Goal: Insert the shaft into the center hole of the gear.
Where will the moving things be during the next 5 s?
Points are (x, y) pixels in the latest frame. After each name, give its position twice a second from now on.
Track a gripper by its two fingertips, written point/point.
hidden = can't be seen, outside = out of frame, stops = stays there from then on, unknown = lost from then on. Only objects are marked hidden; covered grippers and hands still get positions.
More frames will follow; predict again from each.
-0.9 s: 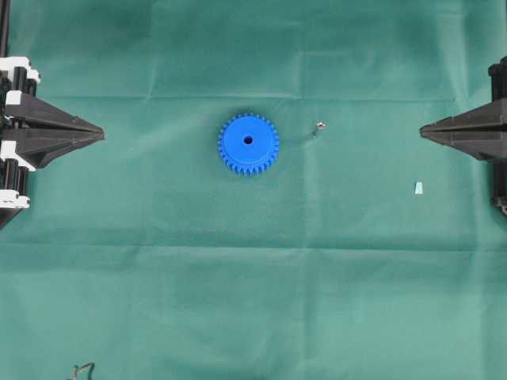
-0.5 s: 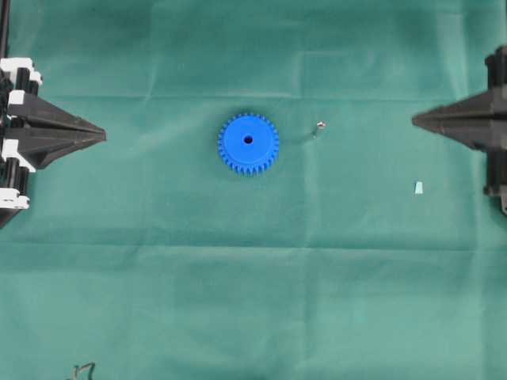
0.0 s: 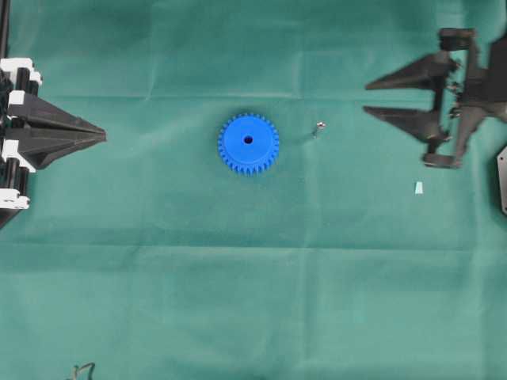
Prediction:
small metal shaft: (319, 128) (319, 128) (319, 128) (316, 122) (313, 117) (308, 115) (283, 121) (250, 128) (246, 132) (245, 127) (246, 125)
right gripper: (365, 87)/(364, 108) (322, 88)/(318, 127) (320, 98)/(313, 135) (315, 100)/(310, 127) (309, 101)/(306, 118) (302, 104)/(301, 115) (275, 112)/(275, 123) (241, 122)/(240, 133) (236, 127)/(235, 138) (236, 121)/(235, 132) (236, 119)/(236, 129)

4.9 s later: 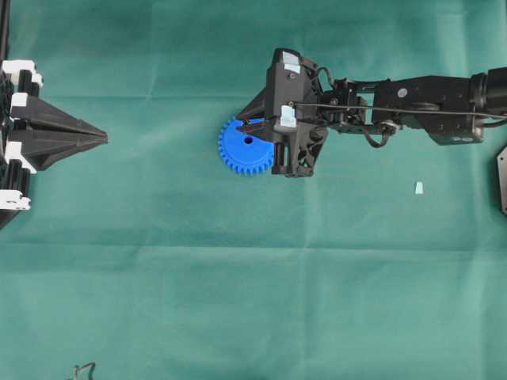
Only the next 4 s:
small metal shaft: (246, 124) (247, 132) (247, 134) (248, 137) stops
right gripper: (236, 118)/(236, 128) (237, 125)/(237, 136) (238, 128)/(238, 139) (239, 131)/(239, 142) (241, 118)/(239, 145) (241, 102)/(237, 145) (264, 94)/(261, 141) (308, 89)/(305, 138) (351, 84)/(348, 135)

